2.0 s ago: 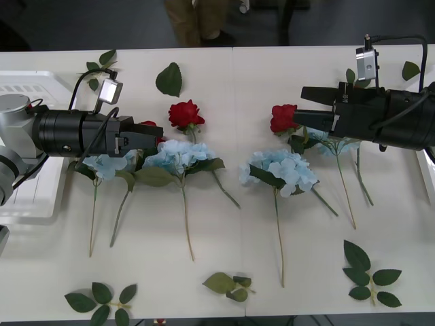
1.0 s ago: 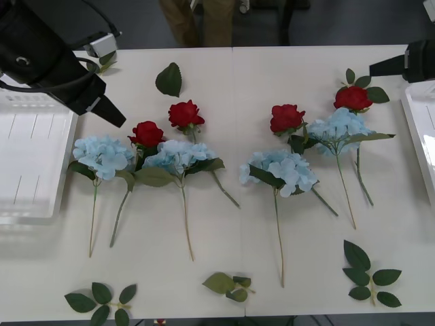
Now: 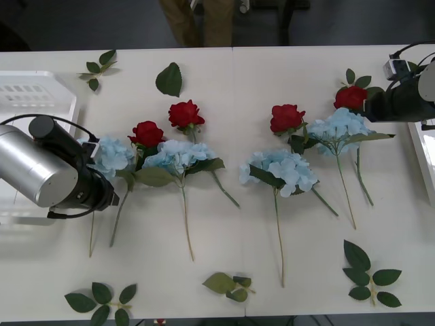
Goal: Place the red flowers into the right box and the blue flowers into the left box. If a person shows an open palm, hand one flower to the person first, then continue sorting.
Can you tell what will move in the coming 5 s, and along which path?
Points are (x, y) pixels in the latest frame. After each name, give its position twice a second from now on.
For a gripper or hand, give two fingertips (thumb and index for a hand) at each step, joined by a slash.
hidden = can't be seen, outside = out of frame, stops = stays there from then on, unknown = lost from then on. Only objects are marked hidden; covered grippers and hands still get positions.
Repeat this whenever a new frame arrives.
blue hydrangea: (99, 181) (99, 183) (98, 184) (99, 167) (89, 147) (30, 110) (4, 101) (17, 134) stops
robot's left gripper: (116, 201)/(78, 197) (111, 201)/(74, 197) (102, 201)/(84, 199) (95, 199)/(94, 199) (89, 151)/(89, 151) (12, 124)/(11, 124) outside outside (16, 142)/outside (121, 141)/(85, 143) (138, 158)/(103, 154)
robot's right gripper: (356, 113)/(390, 113) (346, 122)/(365, 121) (356, 121)/(356, 121) outside outside outside outside (411, 111)/outside (382, 185)/(410, 183) (346, 166)/(371, 165) (338, 163)/(362, 162)

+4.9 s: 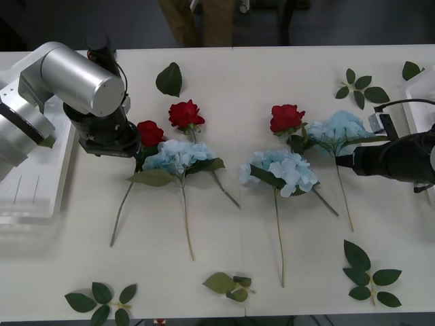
blue hydrangea: (342, 156) (342, 156) (338, 157) (361, 119) (354, 75) (287, 44) (266, 61) (348, 107) (348, 128) (347, 137) (347, 137)
red rose: (137, 170) (137, 170) (135, 170) (128, 169) (123, 167) (122, 136) (136, 78) (170, 44) (222, 53) (254, 54) (257, 56)
robot's left gripper: (138, 157)/(104, 153) (138, 162)/(104, 158) (139, 173)/(106, 167) (130, 174)/(112, 170) (122, 171)/(122, 171) (107, 141)/(106, 141) (136, 73)/(136, 73) (166, 39)/(166, 39) (221, 73)/(221, 73) (250, 74)/(250, 74) (254, 76)/(254, 76)
robot's right gripper: (338, 161)/(363, 159) (331, 160)/(355, 155) (321, 166)/(334, 162) (333, 153)/(333, 153) (355, 82)/(355, 82) (261, 39)/(261, 39) (233, 46)/(233, 46) (339, 118)/(339, 118) (342, 137)/(345, 137) (341, 130)/(358, 132) (340, 137)/(350, 126)

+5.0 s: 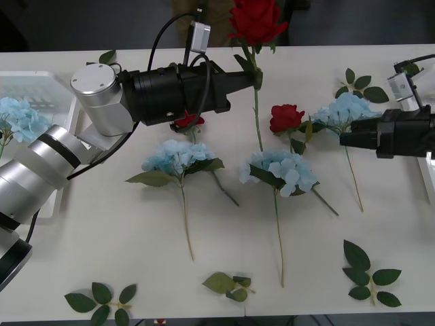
red rose: (257, 56) (257, 55) (256, 54) (256, 53) (288, 51) (319, 49) hidden hidden hidden hidden hidden
human hand: outside outside outside outside outside outside outside (217, 74)/(240, 96) (213, 106)/(235, 126) (207, 107)/(233, 126) (208, 106)/(234, 125)
robot's left gripper: (254, 76)/(254, 76) (254, 74)/(254, 74) (253, 72)/(253, 72) (253, 72)/(253, 72) (257, 74)/(249, 69) (263, 77)/(245, 65) (235, 85)/(217, 79) (163, 138)/(138, 124) (154, 154)/(115, 150) (156, 148)/(113, 151) (156, 148)/(114, 151)
robot's right gripper: (340, 137)/(350, 126) (246, 142)/(260, 131) (239, 122)/(256, 113) (247, 109)/(251, 107) (247, 108)/(247, 108) (296, 103)/(297, 103) outside outside outside outside (384, 146)/(402, 149)

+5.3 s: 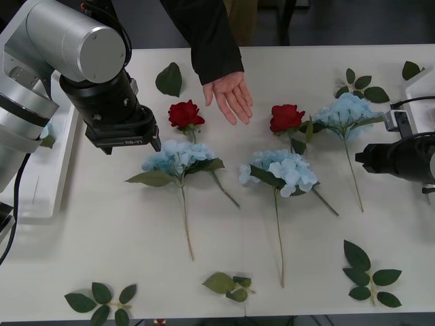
blue hydrangea: (347, 137) (347, 137) (345, 137) (352, 111) (365, 50) (304, 41) (256, 34) hidden (247, 24) hidden hidden
human hand: (208, 105)/(235, 124) (207, 105)/(234, 124) (207, 106)/(234, 125) (207, 107)/(235, 125) (209, 103)/(232, 124) (215, 87)/(222, 117) (223, 72)/(214, 109) (233, 66)/(210, 98) (238, 61)/(221, 97) (251, 49)/(255, 85) (251, 49)/(254, 81)
robot's right gripper: (358, 157)/(376, 157) (328, 151)/(346, 150) (336, 150)/(337, 150) (343, 127)/(343, 127) (367, 47)/(367, 47) outside outside outside outside outside outside

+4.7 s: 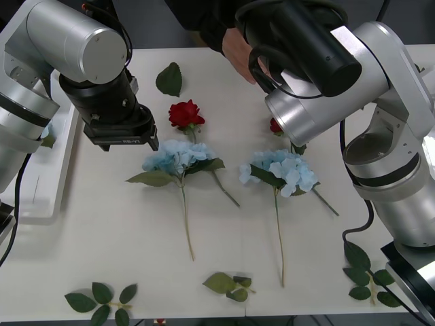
blue hydrangea: (179, 183) (179, 183) (179, 183) (179, 183) (179, 183) (179, 183) (179, 183) (179, 183) (179, 183) (189, 182) (166, 171)
red rose: (298, 148) (298, 148) (298, 148) (298, 148) (298, 148) (298, 148) (298, 148) (302, 148) (309, 132) hidden hidden
robot's left gripper: (154, 147)/(111, 147) (154, 147)/(111, 147) (154, 147)/(112, 147) (155, 146)/(114, 145) (173, 172)/(135, 166) (192, 194)/(154, 188) (197, 207)/(159, 198) (195, 205)/(159, 197) (203, 196)/(172, 190) (194, 193)/(192, 193) (167, 192)/(167, 192)
robot's right gripper: outside outside (260, 19)/(303, 14) (309, 109)/(341, 113) (329, 147)/(359, 148) (290, 134)/(318, 130) (287, 145)/(314, 141) (293, 134)/(300, 133) (295, 118)/(296, 118) (424, 70)/(425, 70) outside

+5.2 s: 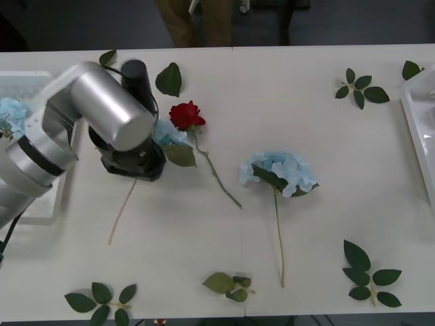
blue hydrangea: (148, 164) (92, 146) (36, 127) (3, 115) stops
blue hydrangea: (279, 198) (279, 198) (279, 198) (279, 198) (279, 198) (279, 198) (279, 198) (279, 198) (275, 198) (268, 179) (271, 72)
human hand: outside outside outside (284, 48)/(259, 67) (281, 72)/(253, 92) (281, 77)/(254, 97) (282, 79)/(255, 98) (286, 79)/(260, 97) stops
robot's left gripper: (144, 175)/(144, 175) (28, 126)/(28, 126) outside outside outside outside (24, 107)/outside (22, 112)/outside stops
robot's right gripper: outside outside (429, 116)/outside (401, 160)/(425, 162) (355, 190)/(378, 185) (308, 199)/(328, 188) (275, 216)/(297, 210) (267, 212)/(289, 209) (271, 204)/(271, 204) (265, 189)/(265, 189) (264, 90)/(265, 90)

